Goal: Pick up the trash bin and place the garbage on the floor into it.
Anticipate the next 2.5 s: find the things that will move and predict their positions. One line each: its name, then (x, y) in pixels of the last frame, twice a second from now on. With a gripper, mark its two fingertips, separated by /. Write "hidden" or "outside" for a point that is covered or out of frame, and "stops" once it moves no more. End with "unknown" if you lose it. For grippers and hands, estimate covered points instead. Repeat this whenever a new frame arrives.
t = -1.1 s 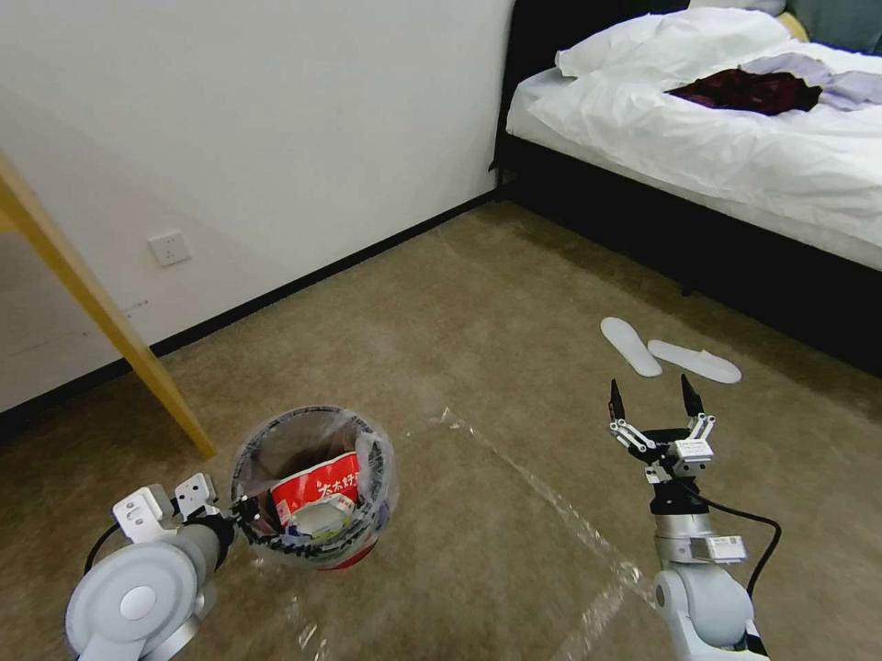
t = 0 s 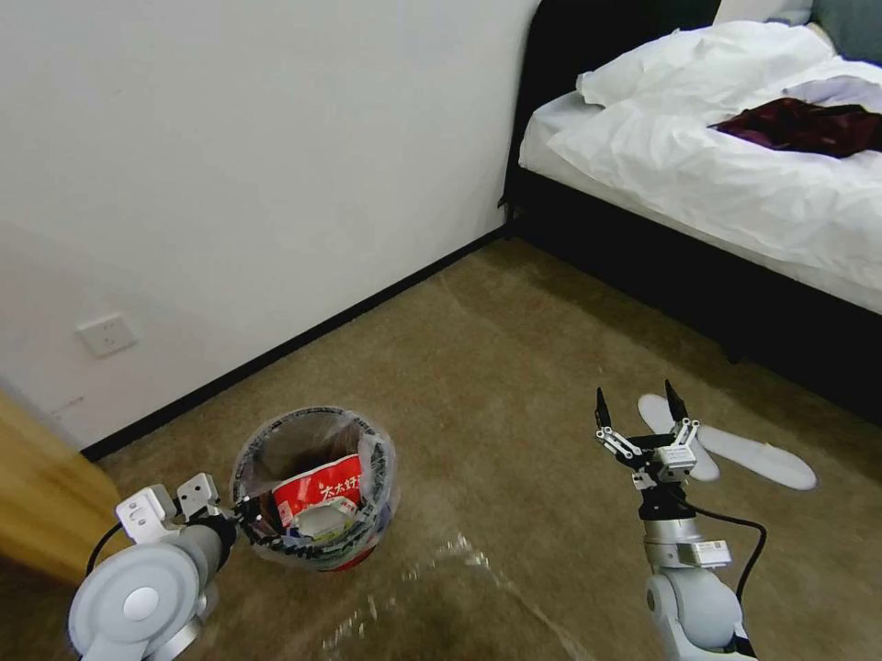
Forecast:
robot's right gripper: (670, 385)/(602, 392) (665, 391)/(597, 398) (683, 391)/(615, 395) (697, 389)/(626, 391) (714, 402)/(641, 401) (731, 411)/(655, 407)

